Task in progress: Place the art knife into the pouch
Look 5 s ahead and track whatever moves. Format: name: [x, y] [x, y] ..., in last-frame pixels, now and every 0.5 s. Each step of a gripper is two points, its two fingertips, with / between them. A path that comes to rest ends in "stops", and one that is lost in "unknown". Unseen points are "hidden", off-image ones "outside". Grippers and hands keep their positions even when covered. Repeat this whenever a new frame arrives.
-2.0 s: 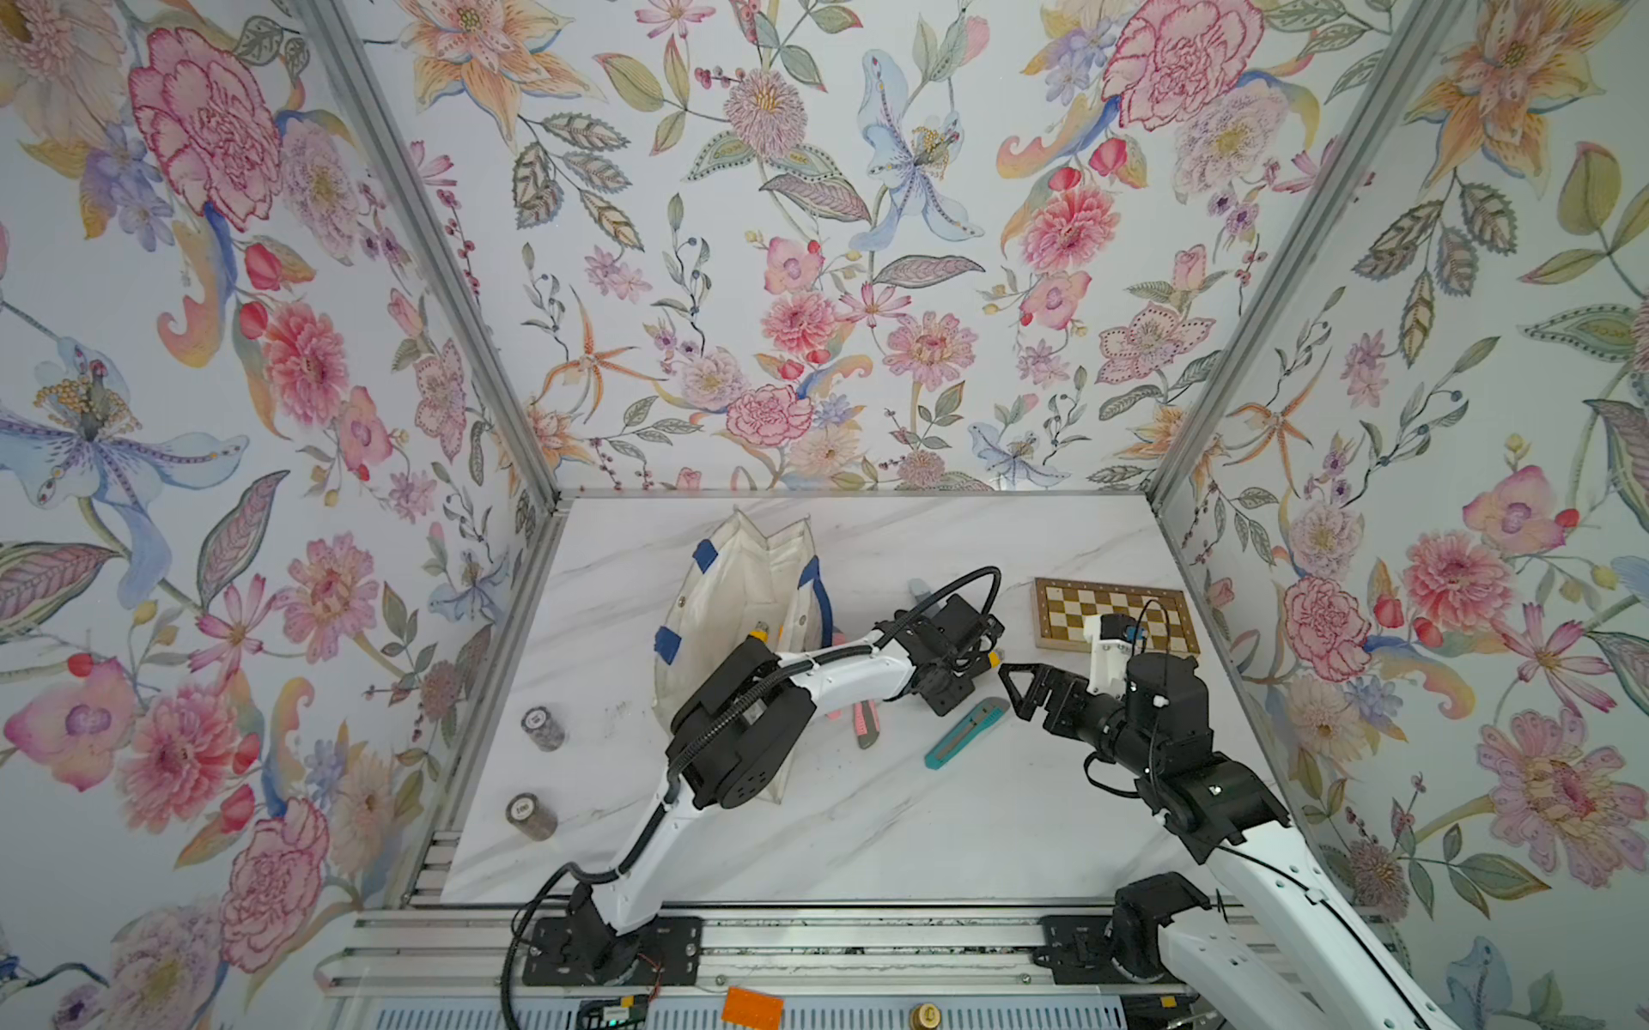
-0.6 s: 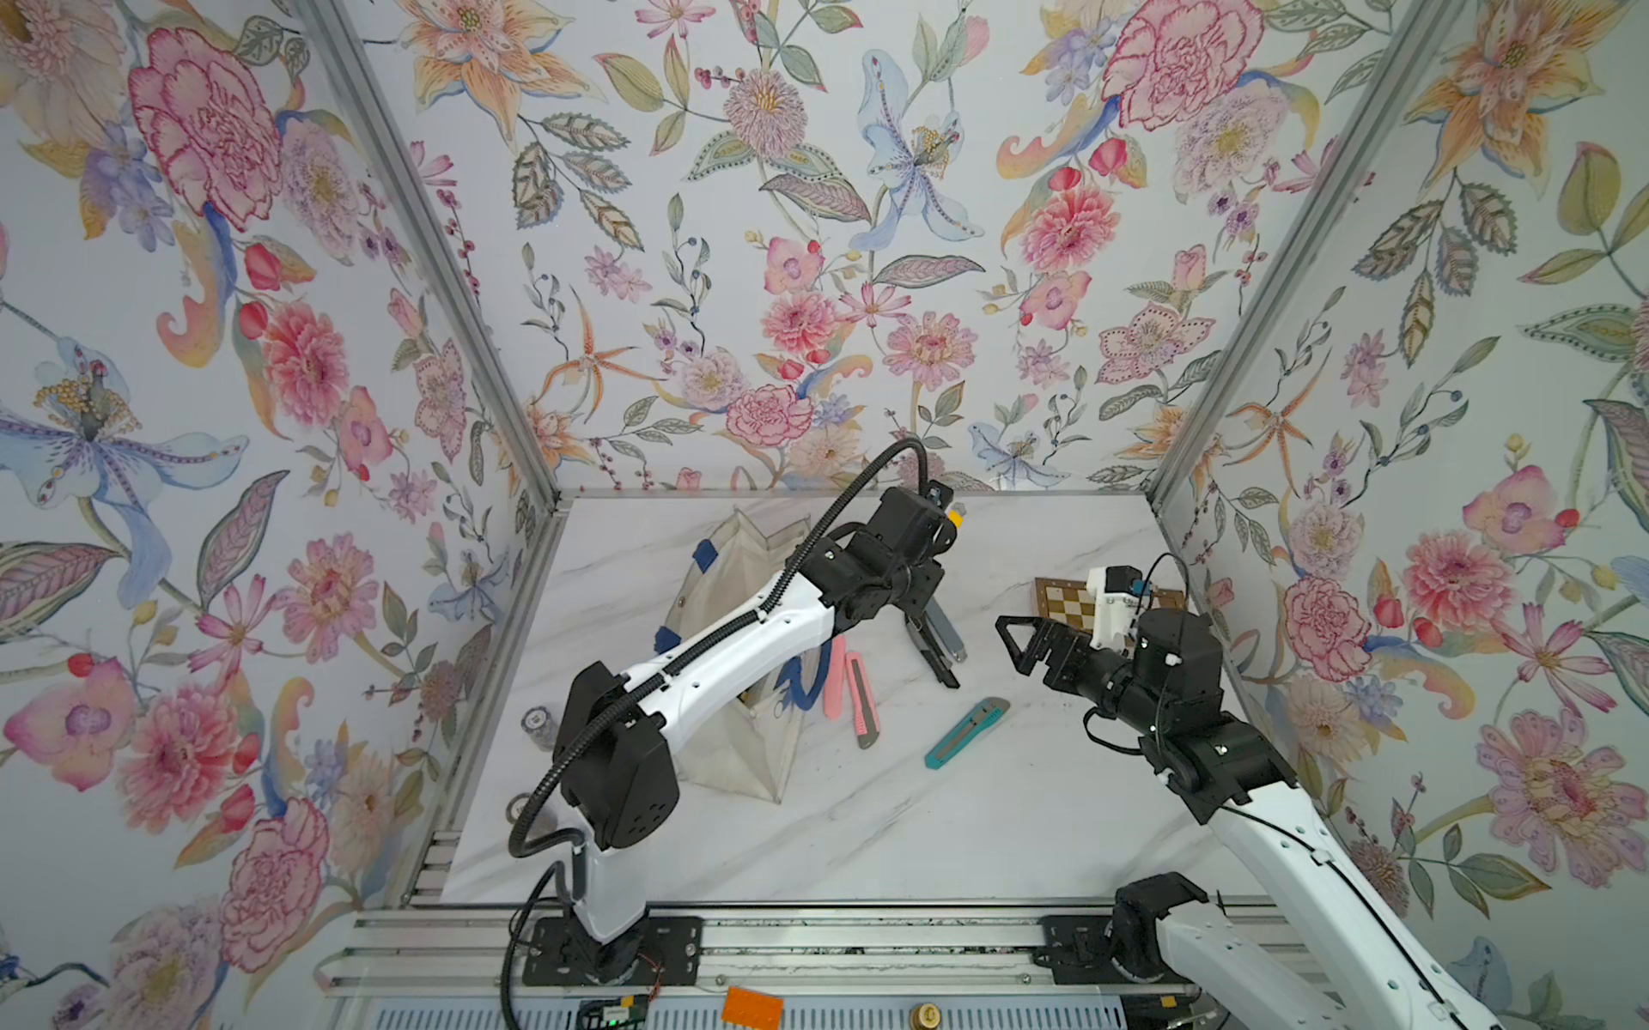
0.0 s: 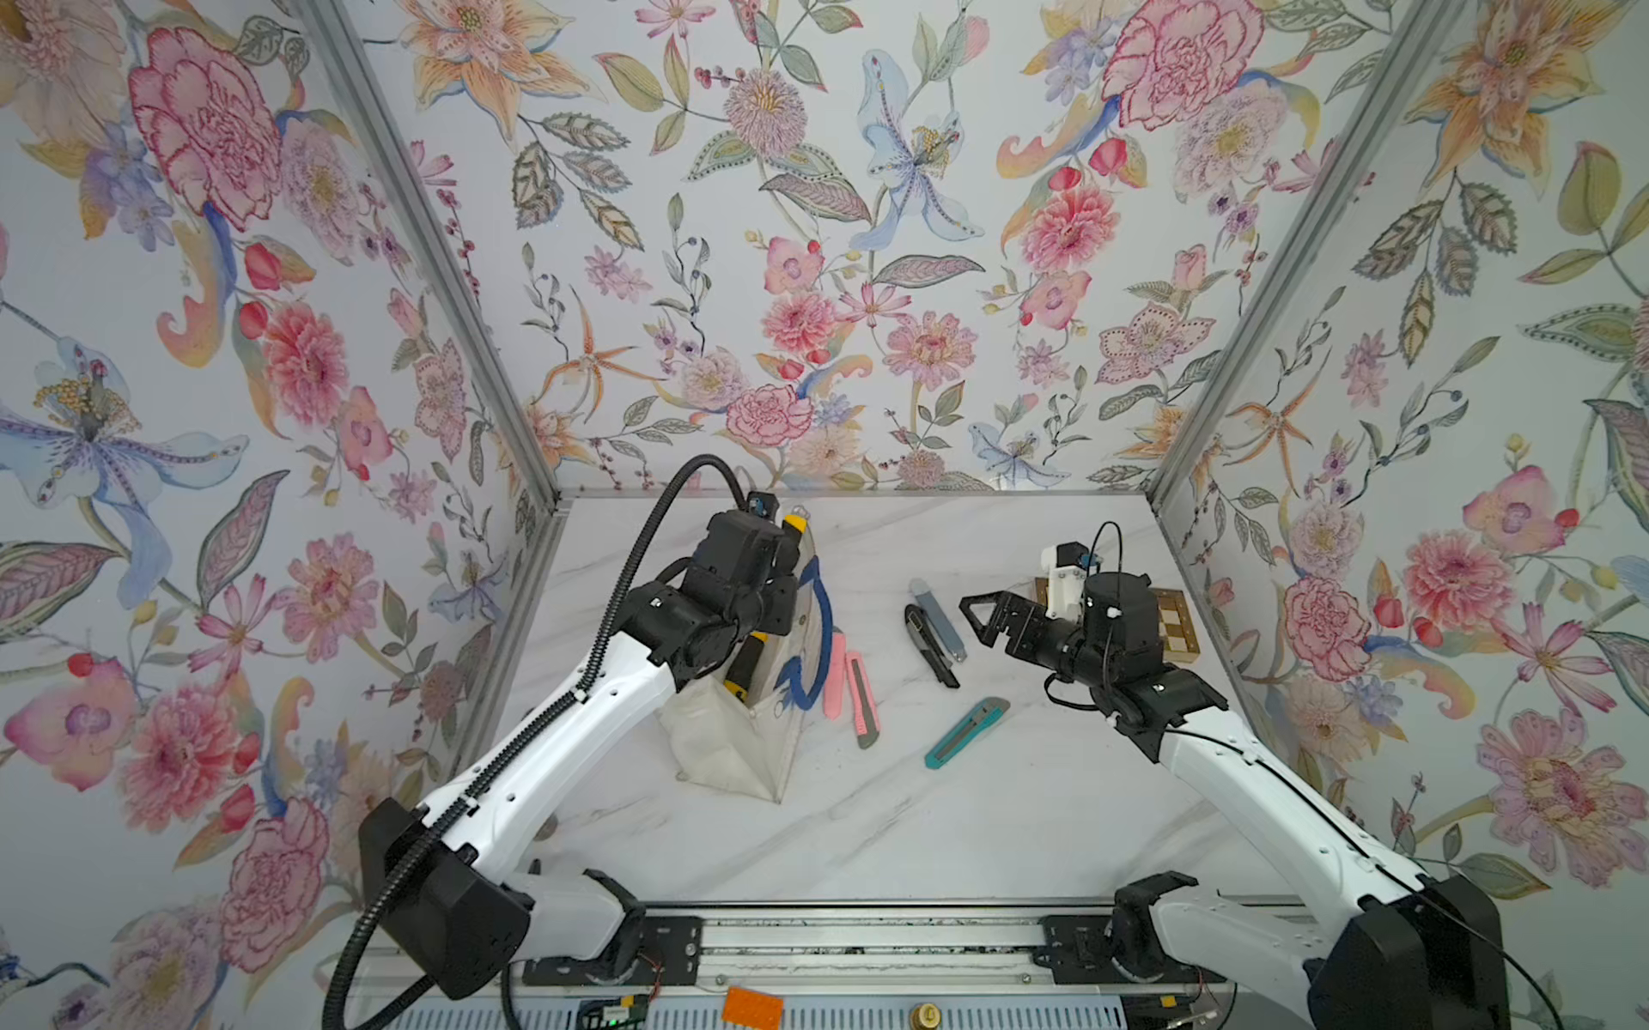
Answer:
yellow and black art knife: [778, 554] [755, 667] [755, 667] [755, 667] hidden hidden hidden hidden hidden [755, 667] [755, 667]
black art knife: [930, 646] [930, 646] [930, 646] [930, 646] [930, 646] [930, 646] [930, 646] [920, 651] [908, 621] [856, 551] [765, 585]
robot's left gripper: [760, 582]/[789, 587] [720, 601]/[791, 611] [741, 550]/[812, 562] [800, 570]/[867, 594] [831, 598]/[896, 624] [839, 599]/[903, 625] [834, 600]/[900, 625] [826, 598]/[893, 623] [784, 557]/[856, 575] [628, 547]/[705, 542] [646, 594]/[714, 589]
robot's right gripper: [962, 603]/[1007, 620] [915, 595]/[966, 606] [911, 593]/[963, 604] [918, 610]/[960, 617] [909, 613]/[939, 616] [909, 627]/[935, 629] [900, 634]/[925, 633] [904, 635]/[920, 635] [905, 606]/[921, 608] [839, 528]/[856, 527] [742, 563]/[758, 561]

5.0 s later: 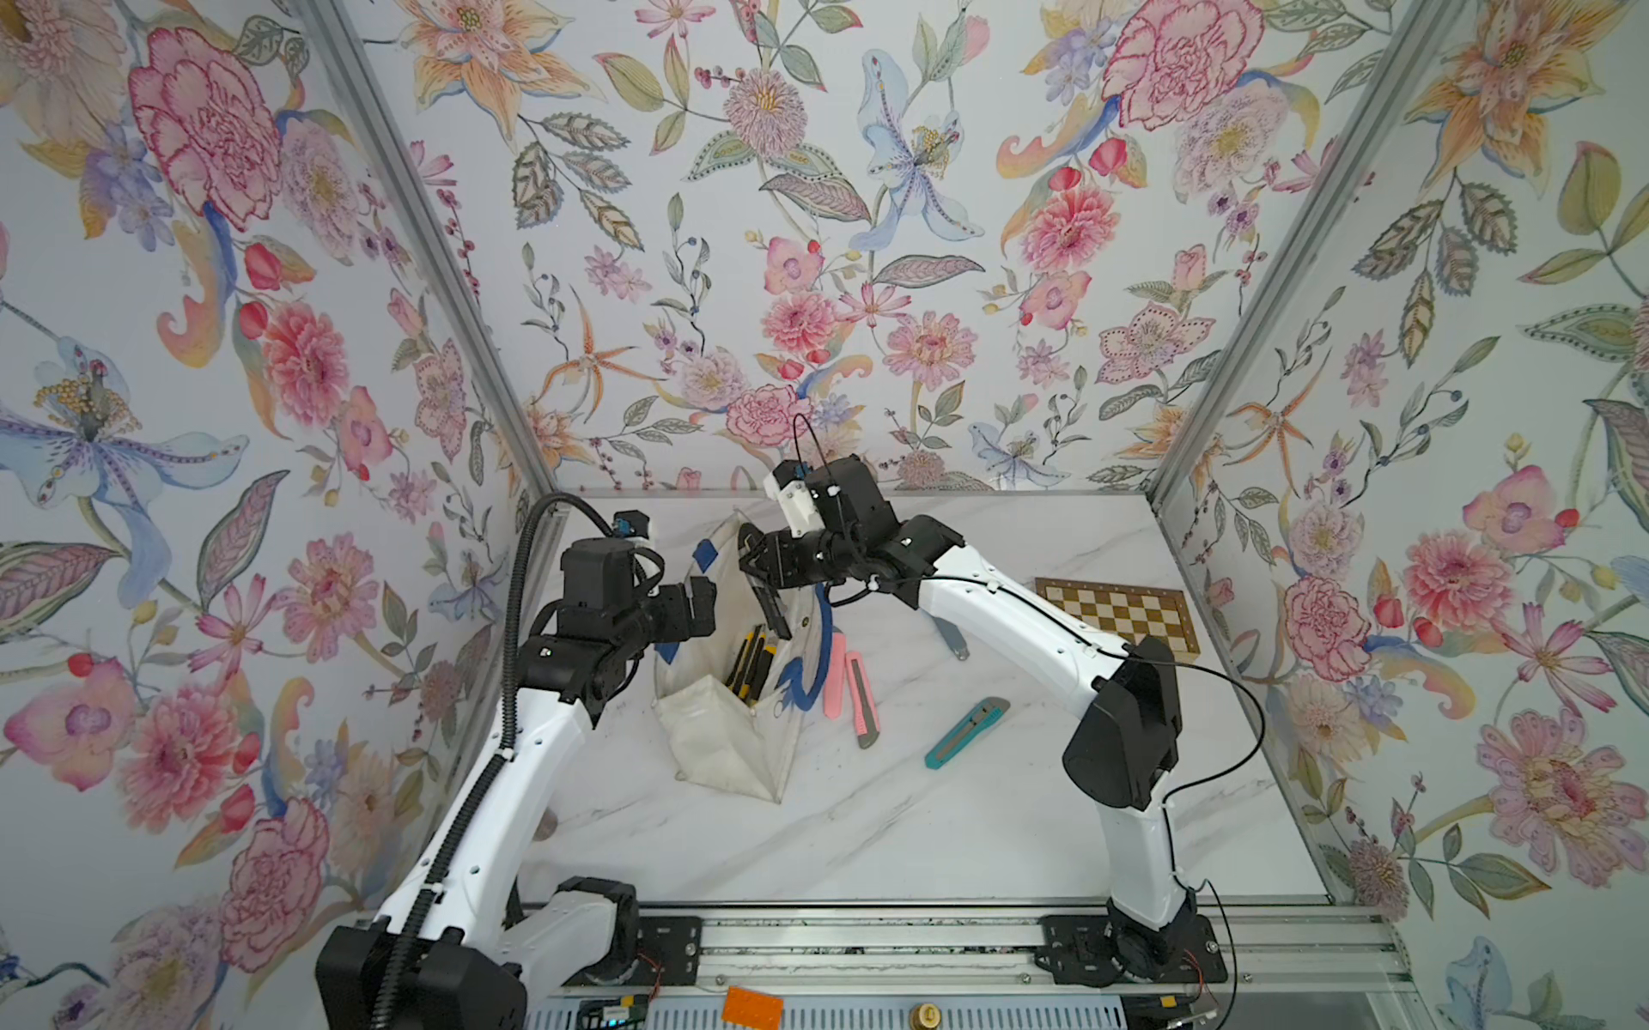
cream fabric pouch with blue handles: [739, 654] [739, 654] [742, 654] [716, 654] [675, 649] [657, 644] [667, 645] [695, 645] stops
yellow and black art knife: [755, 667] [755, 667] [752, 664] [734, 664] [688, 659] [670, 654] [678, 651] [705, 659] stops
black art knife: [765, 585] [755, 675] [750, 672] [729, 672] [683, 667] [665, 662] [674, 658] [702, 664] stops
robot's left gripper: [646, 594]/[714, 589] [668, 589]/[711, 587] [689, 604]/[692, 604] [626, 604]/[630, 604] [592, 589]/[597, 589] [598, 581]/[602, 581] [685, 597]/[689, 597] [750, 603]/[753, 603] [703, 571]/[707, 571] [681, 570]/[686, 570] [644, 564]/[714, 564]
robot's right gripper: [742, 563]/[758, 561] [751, 542]/[800, 539] [843, 540]/[895, 540] [900, 554]/[952, 560] [928, 567]/[978, 575] [932, 571]/[979, 579] [922, 612]/[966, 617] [922, 611]/[963, 615] [925, 621]/[962, 623] [932, 626]/[960, 626] [929, 625]/[945, 624]

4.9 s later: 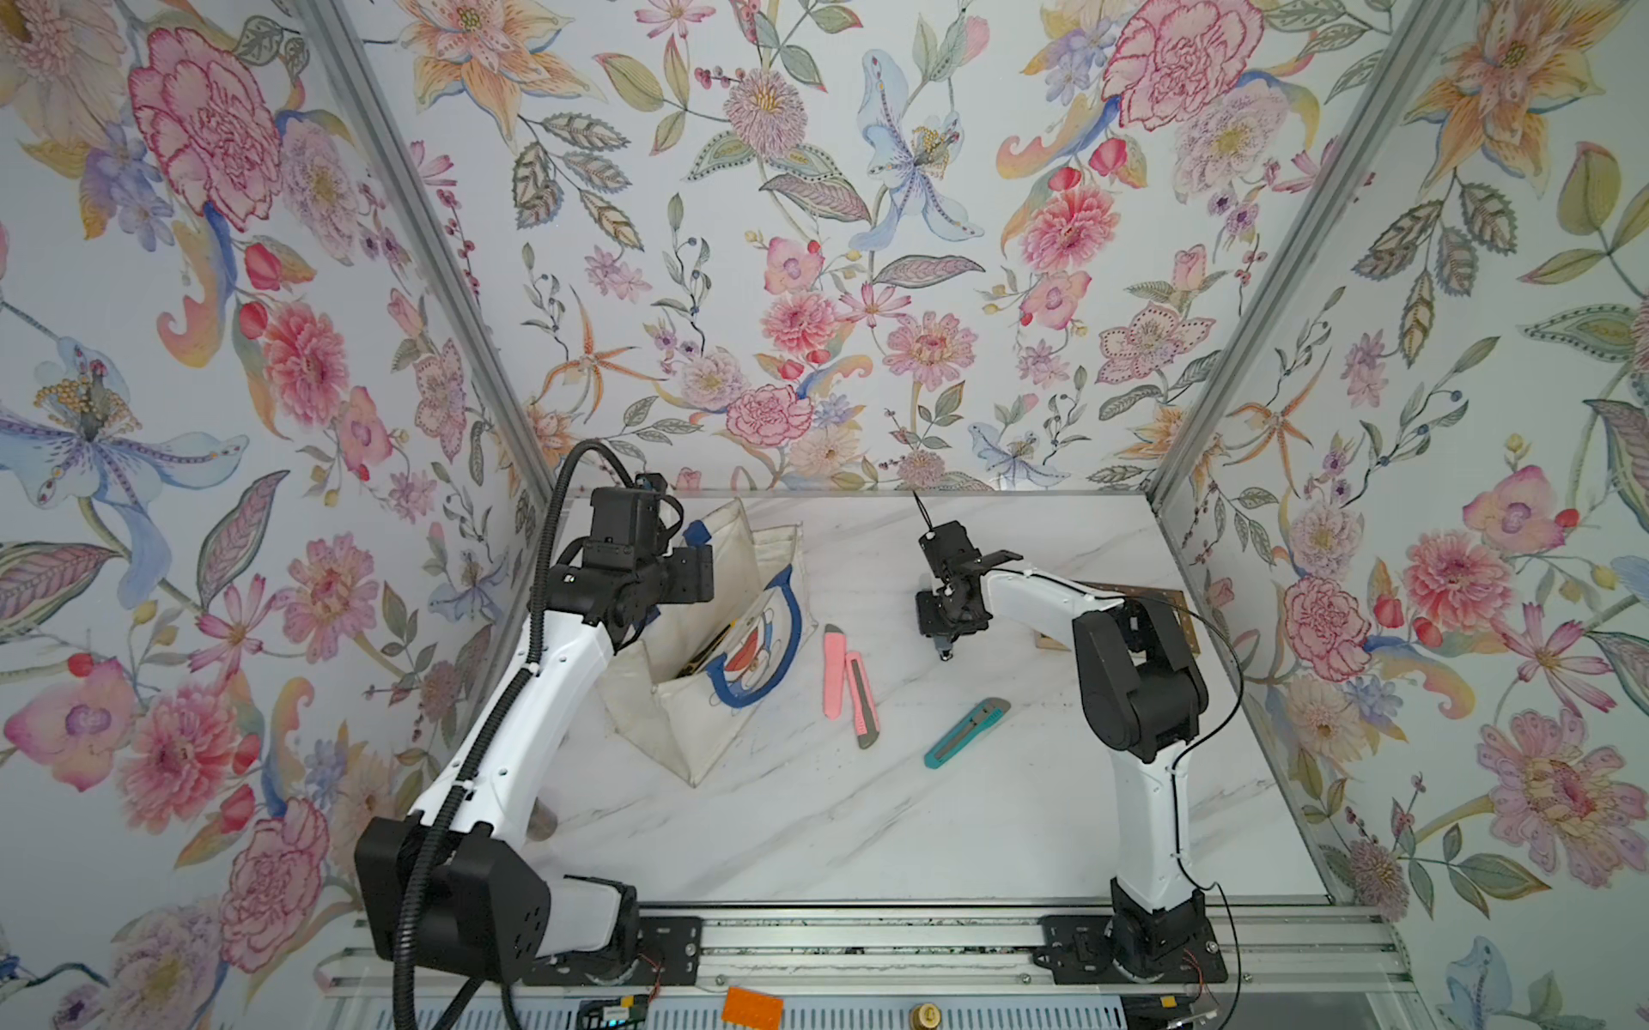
grey-blue art knife: [935, 621] [935, 621] [928, 618] [887, 583] [831, 546] [775, 509] [748, 526] [731, 562] [724, 580] hidden hidden
robot's left gripper: [649, 566]/[710, 565] [643, 562]/[715, 562] [657, 561]/[727, 563] [665, 554]/[734, 558] [629, 555]/[700, 554] [611, 568]/[682, 562] [618, 565]/[688, 559] [597, 556]/[674, 554] [640, 557]/[716, 564] [705, 562]/[755, 567] [719, 578]/[765, 579]
robot's right gripper: [928, 625]/[946, 624] [928, 625]/[943, 624] [919, 621]/[934, 621] [906, 585]/[921, 586] [870, 557]/[886, 556] [782, 531]/[799, 527] [711, 560]/[728, 556] [712, 539]/[770, 525] [807, 529]/[871, 517] [884, 564]/[947, 562] [941, 556]/[1004, 564]

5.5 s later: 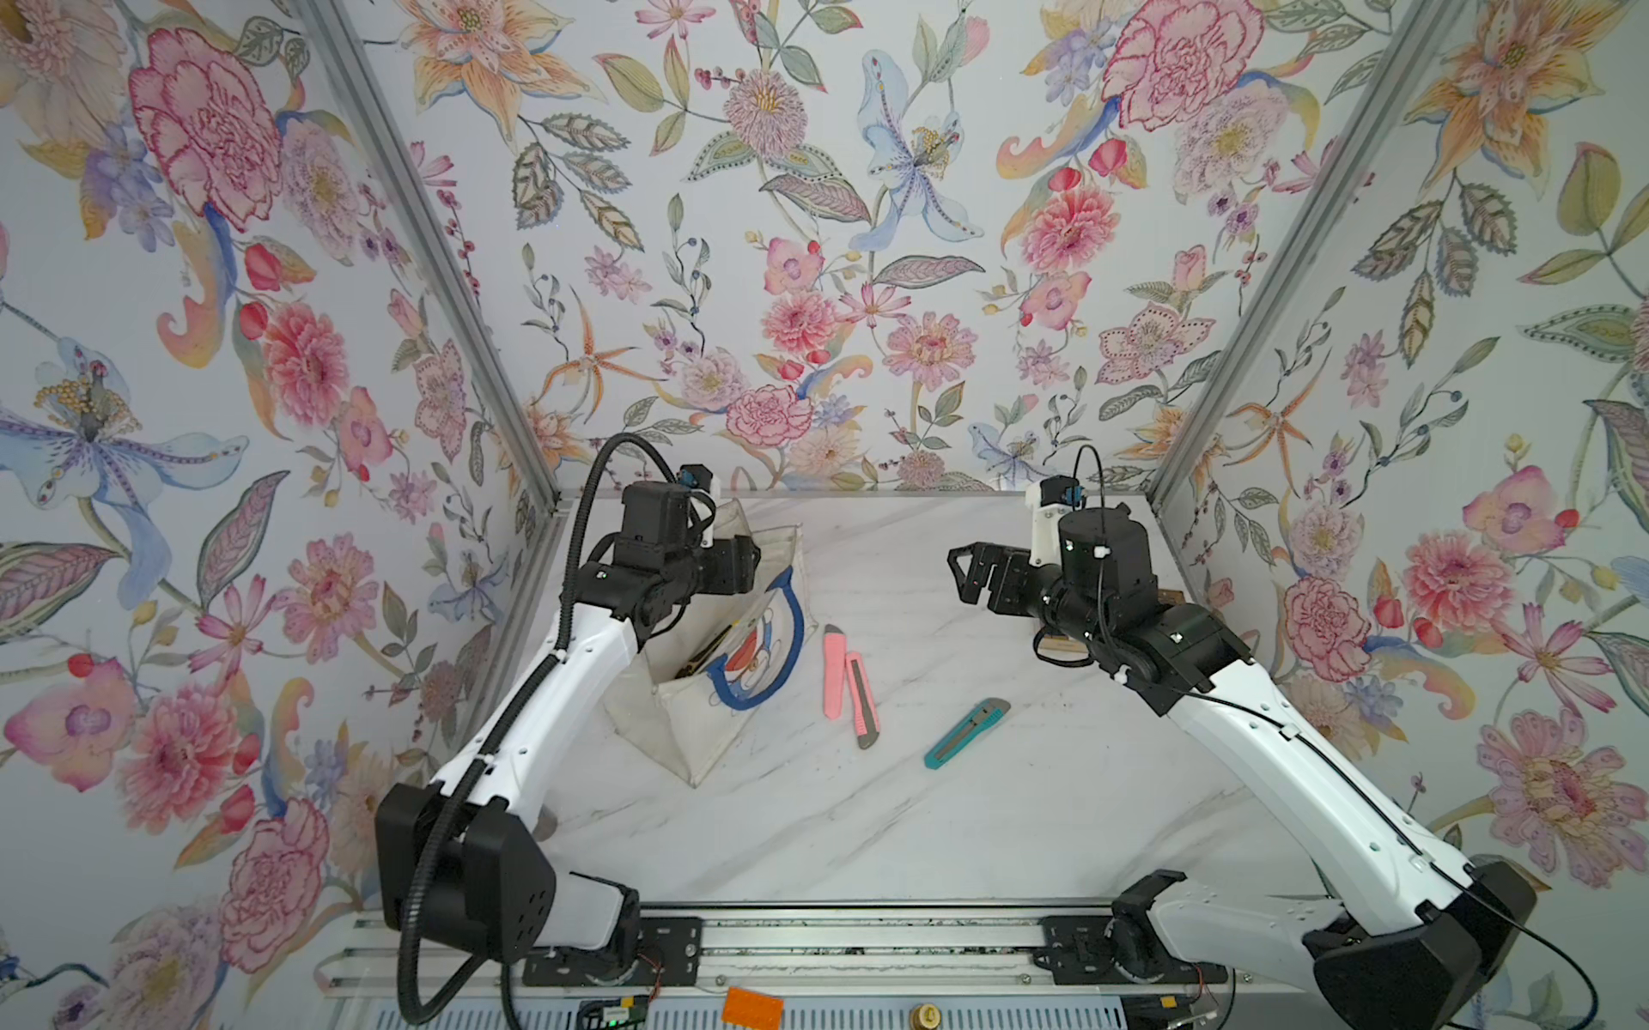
robot's left gripper: [712, 552]/[761, 554] [809, 555]/[840, 562] [849, 608]/[870, 612] [844, 645]/[861, 647] [827, 644]/[846, 647] [826, 640]/[844, 642] [827, 635]/[845, 637] stops
robot's right gripper: [951, 555]/[1014, 564] [952, 575]/[1013, 582] [962, 584]/[1021, 589] [959, 592]/[1016, 602] [953, 595]/[1010, 606] [955, 599]/[1012, 611] [962, 602]/[1018, 616] [969, 606]/[1025, 622] [984, 612]/[1039, 630] stops

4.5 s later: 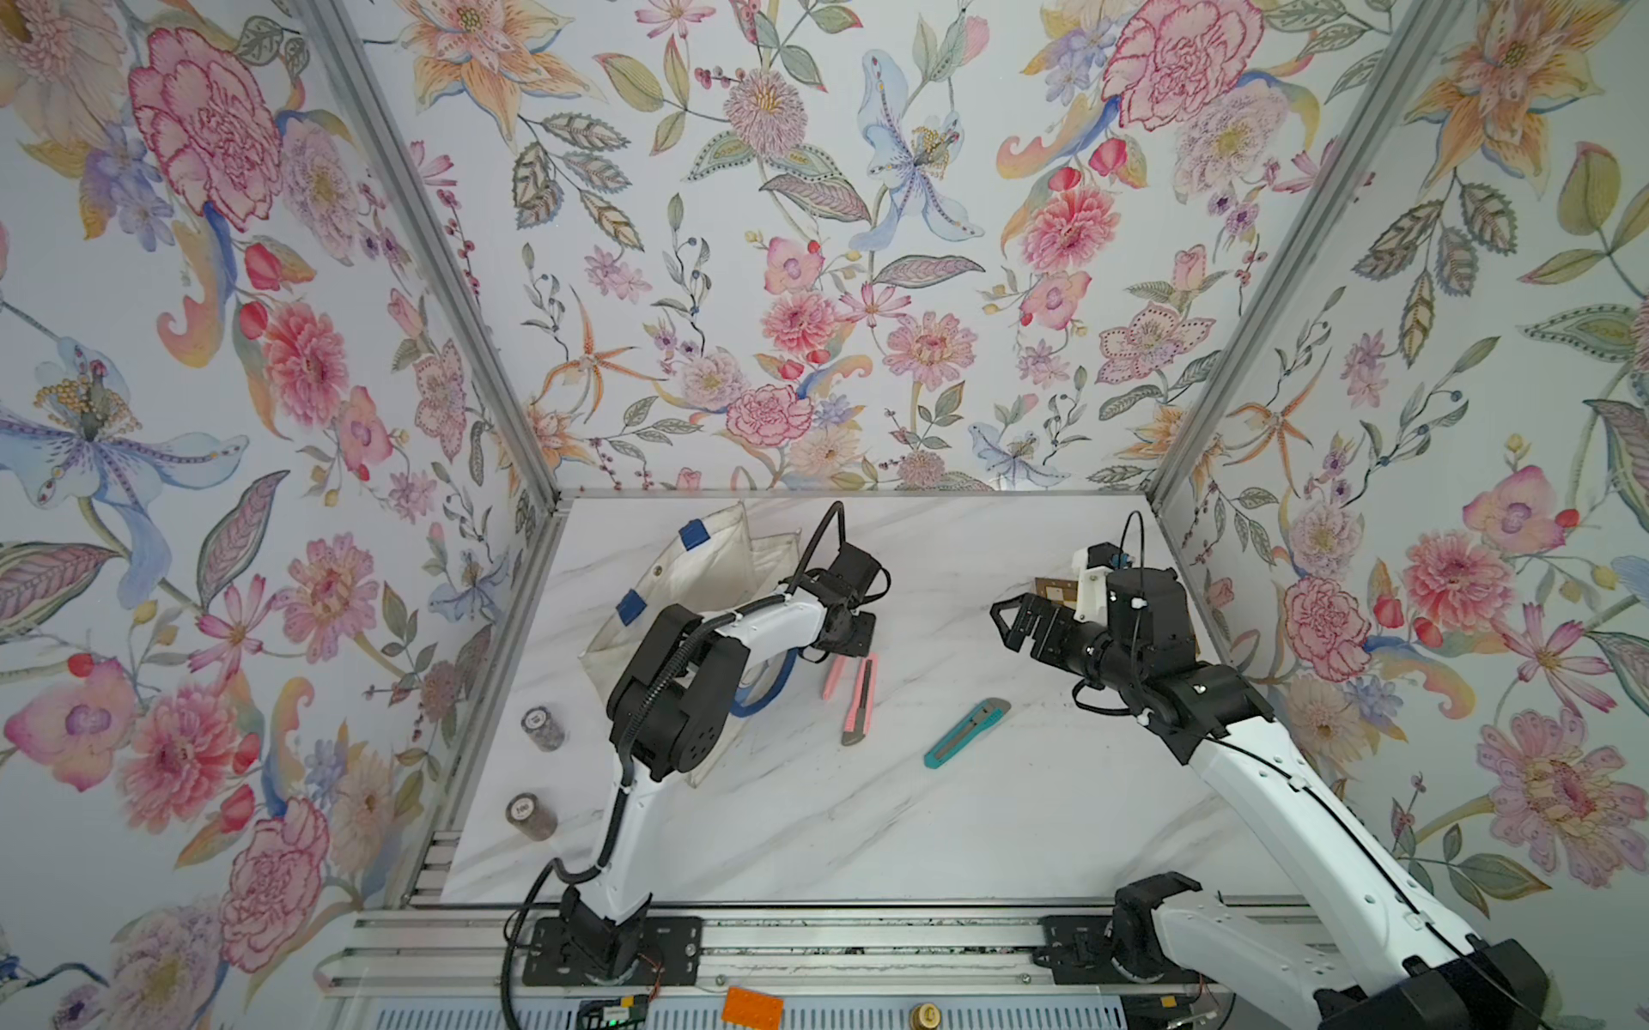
plain pink art knife: [840, 654] [835, 649] [835, 559] [765, 543] [701, 576] hidden hidden hidden hidden hidden hidden
robot's left gripper: [844, 639]/[856, 641] [839, 633]/[849, 635] [846, 525]/[857, 528] [770, 494]/[782, 497] [684, 518]/[696, 519] [676, 543]/[745, 550] [792, 533]/[863, 556] [832, 599]/[890, 621] [844, 616]/[902, 636] [833, 625]/[892, 646] [828, 627]/[887, 648]
robot's right gripper: [994, 609]/[1047, 630] [988, 612]/[1039, 632] [976, 603]/[1025, 624] [946, 588]/[994, 607] [931, 591]/[979, 608] [938, 593]/[988, 612] [974, 646]/[1027, 674] [984, 710]/[1018, 732] [978, 713]/[1000, 729] [982, 705]/[1001, 720] [971, 692]/[991, 703]

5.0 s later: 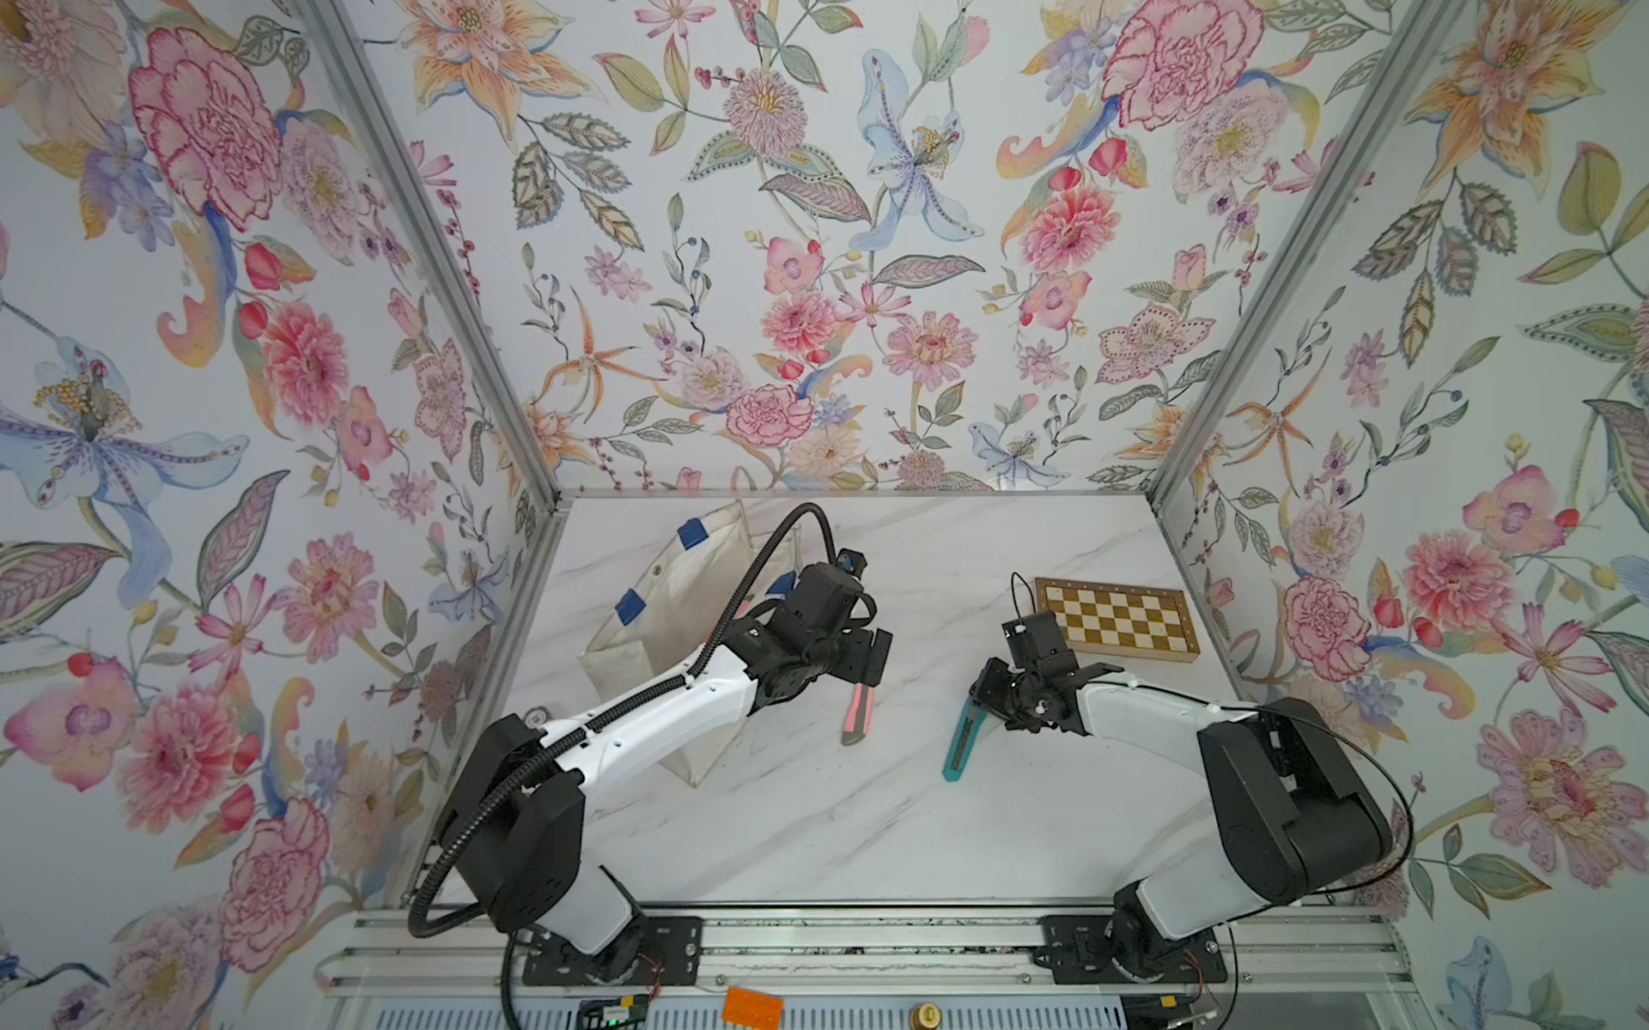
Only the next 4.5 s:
teal art knife: [966, 734] [966, 736] [964, 744] [964, 744] [959, 744] [961, 742] [929, 657] [841, 580] [769, 553] [740, 562]
robot's left gripper: [828, 627]/[887, 648] [826, 630]/[884, 651] [826, 630]/[885, 652] [826, 630]/[885, 652] [826, 629]/[885, 653] [824, 629]/[885, 655] [801, 602]/[868, 627] [740, 633]/[810, 654] [729, 639]/[799, 660] [727, 636]/[798, 656]
robot's right gripper: [971, 692]/[991, 703] [964, 695]/[984, 705] [963, 708]/[986, 719] [965, 711]/[982, 720] [960, 709]/[976, 718] [964, 713]/[972, 718] [940, 613]/[948, 617] [836, 530]/[843, 532] [749, 497]/[757, 499] [725, 522]/[733, 523]

